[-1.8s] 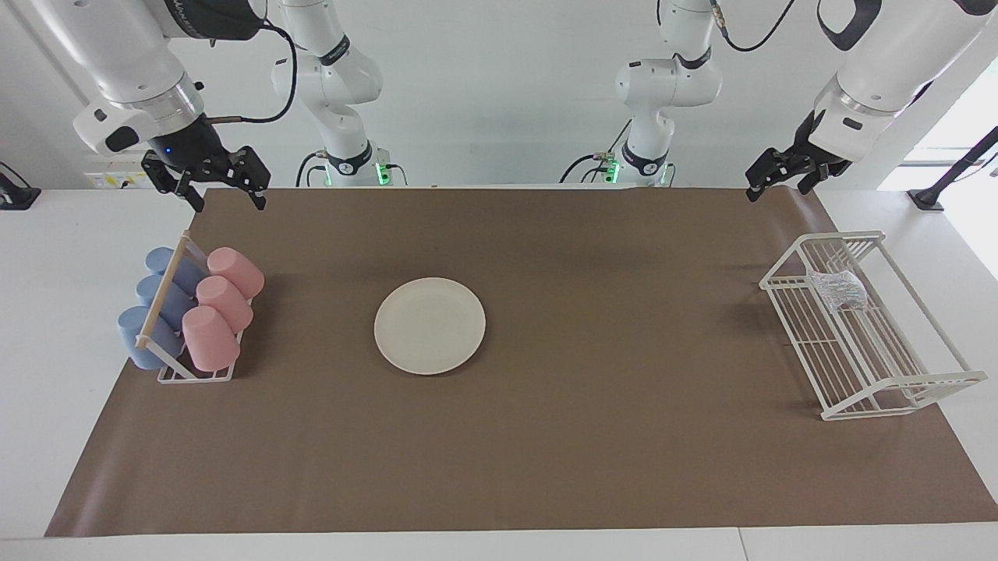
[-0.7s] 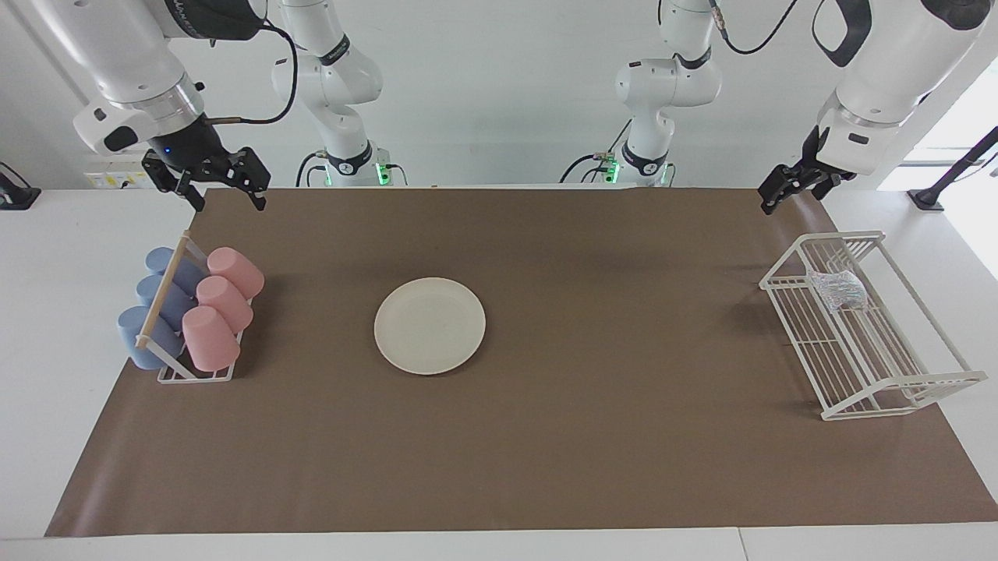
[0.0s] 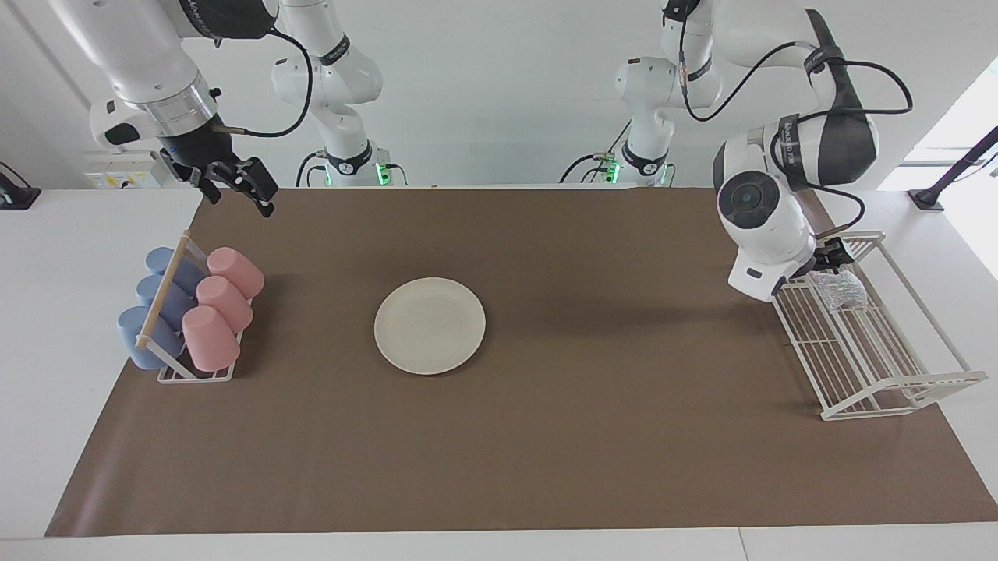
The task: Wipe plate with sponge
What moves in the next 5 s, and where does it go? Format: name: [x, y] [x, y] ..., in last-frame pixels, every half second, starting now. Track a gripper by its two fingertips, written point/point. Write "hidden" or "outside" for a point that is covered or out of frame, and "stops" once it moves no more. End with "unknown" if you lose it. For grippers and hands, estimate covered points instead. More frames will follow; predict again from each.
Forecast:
silver mesh sponge: [839, 290] [839, 290] [839, 290] [840, 291] [820, 280] [782, 258] [724, 238] [672, 221] [623, 198] [582, 168] [544, 141]
robot's left gripper: [781, 286]/[836, 270] [808, 310]/[862, 297] [816, 311]/[867, 299] [837, 305]/[848, 302] [842, 304]/[844, 303] [799, 277]/[801, 276] [754, 245]/[756, 245] [691, 235]/[693, 235] [642, 213]/[642, 214] [597, 184]/[597, 186] [552, 147]/[552, 149]
robot's right gripper: [218, 201]/[268, 214] [246, 195]/[281, 219] [285, 180]/[303, 216] [300, 175]/[308, 215] [322, 174]/[324, 214] [349, 168]/[348, 208] [363, 164]/[365, 203] [382, 161]/[386, 198] [383, 160]/[388, 198] [397, 156]/[408, 191] [454, 133]/[467, 167]

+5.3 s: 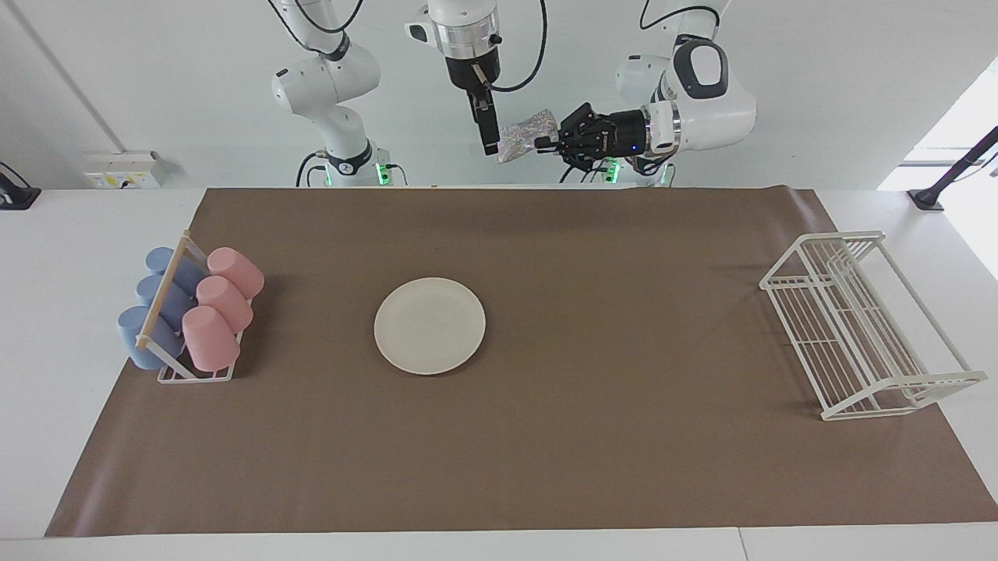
silver mesh sponge: [527, 136] [527, 136] [527, 136] [527, 135] [527, 134] [526, 133] [525, 134] [498, 172] [475, 258] [453, 298] [442, 308]
robot's left gripper: [538, 144]/[538, 146] [539, 144]/[539, 146] [538, 143]/[538, 145] [539, 143]/[539, 145] [539, 142]/[539, 144] [536, 140]/[536, 142] [539, 126]/[540, 151] [545, 122]/[547, 160] [558, 142]/[571, 173] [608, 159]/[633, 184] [640, 178]/[673, 197]
robot's right gripper: [482, 119]/[492, 154] [496, 103]/[505, 138] [511, 112]/[520, 144] [510, 118]/[519, 150] [515, 130]/[522, 152] [519, 142]/[521, 146] [518, 142]/[520, 145] [489, 184]/[491, 187] [477, 279]/[479, 282] [449, 307]/[451, 309] [432, 318]/[434, 320]

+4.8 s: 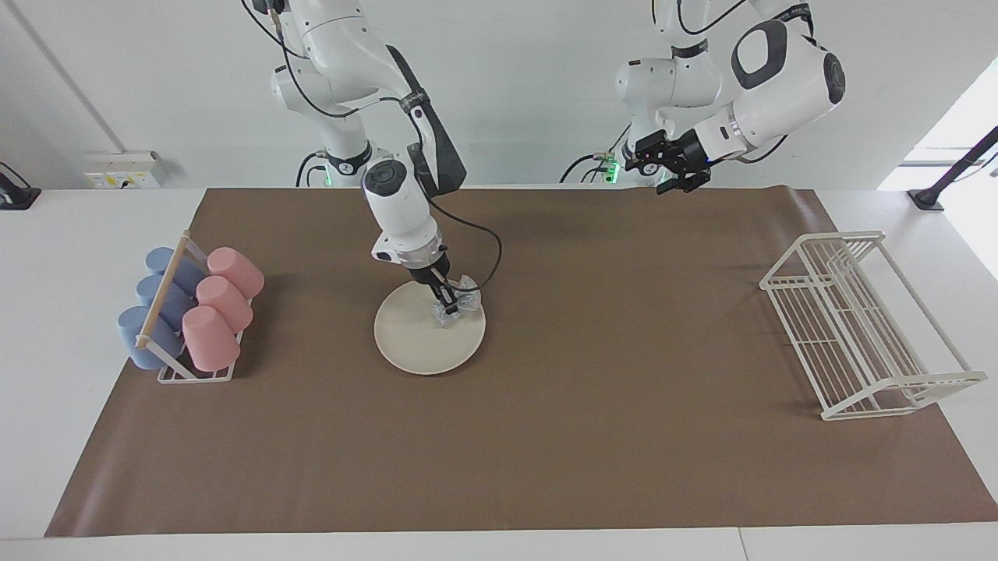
silver mesh sponge: [457, 302] [422, 316] [452, 305] [426, 319] [415, 322] [425, 318] [450, 308] [478, 267] [472, 198] [490, 170] [497, 169]
robot's left gripper: [628, 168]/[657, 190] [655, 190]/[691, 203] [663, 194]/[700, 203] [667, 195]/[704, 204] [671, 196]/[709, 204] [671, 197]/[708, 204] [672, 197]/[709, 204] [672, 198]/[708, 204] [632, 179]/[654, 194] [565, 157]/[573, 183] [514, 149]/[525, 172]
robot's right gripper: [450, 310]/[451, 313] [412, 325]/[414, 327] [445, 314]/[447, 317] [427, 323]/[429, 326] [407, 330]/[409, 333] [426, 324]/[428, 326] [446, 316]/[447, 319] [474, 277]/[476, 281] [467, 195]/[468, 198] [485, 180]/[486, 183] [489, 180]/[491, 183]

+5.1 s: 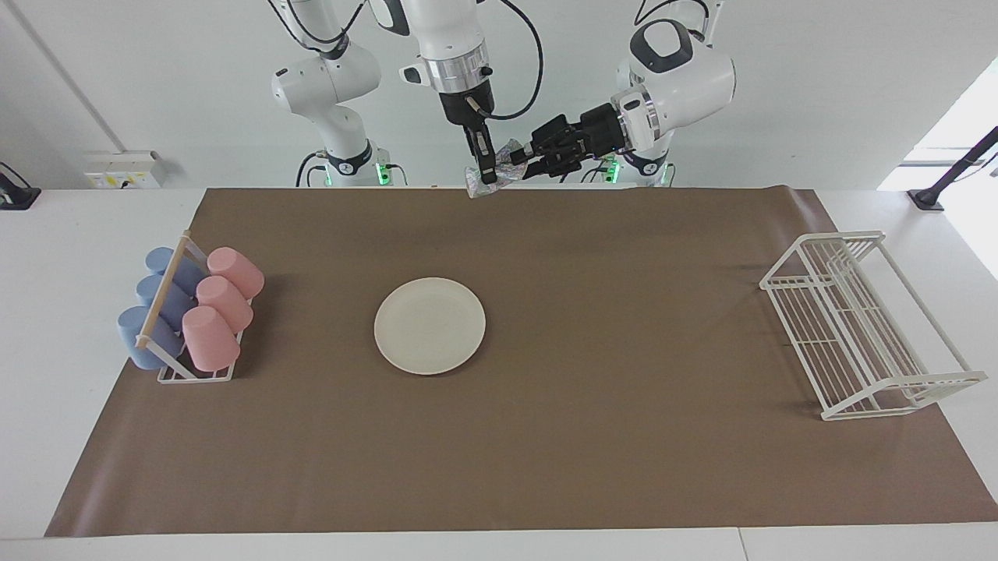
silver mesh sponge: [496, 170] [495, 171] [501, 181] [530, 206] [599, 222] [668, 229] [731, 235] [799, 243] [849, 278] [854, 294] [844, 298]
robot's left gripper: [513, 157]/[522, 173] [510, 167]/[512, 169] [512, 168]/[513, 170] [544, 199]/[545, 200] [605, 215]/[607, 214] [667, 220]/[670, 219] [724, 226]/[727, 225] [786, 240]/[789, 238] [841, 280]/[844, 278] [839, 294]/[842, 292] [827, 301]/[842, 292]
robot's right gripper: [489, 180]/[491, 183] [488, 181]/[490, 185] [452, 179]/[472, 202] [345, 212]/[388, 224] [260, 228]/[312, 226] [232, 233]/[289, 227] [207, 219]/[261, 217] stops

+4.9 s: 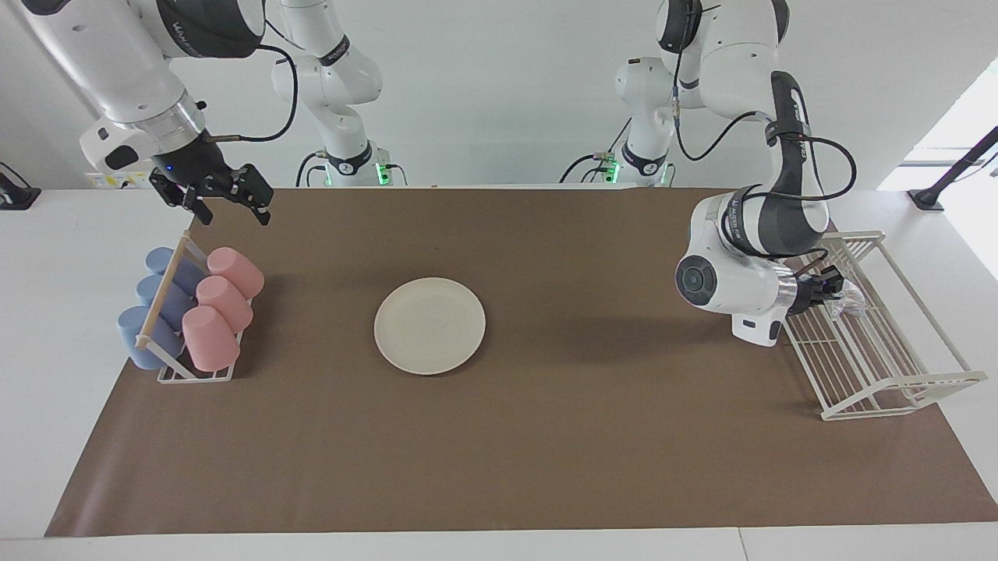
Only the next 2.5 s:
robot's left gripper: [833, 298]/[838, 295] [811, 309]/[853, 283] [798, 311]/[845, 285] [778, 257]/[825, 238] [745, 204]/[791, 194] [747, 190]/[794, 181]

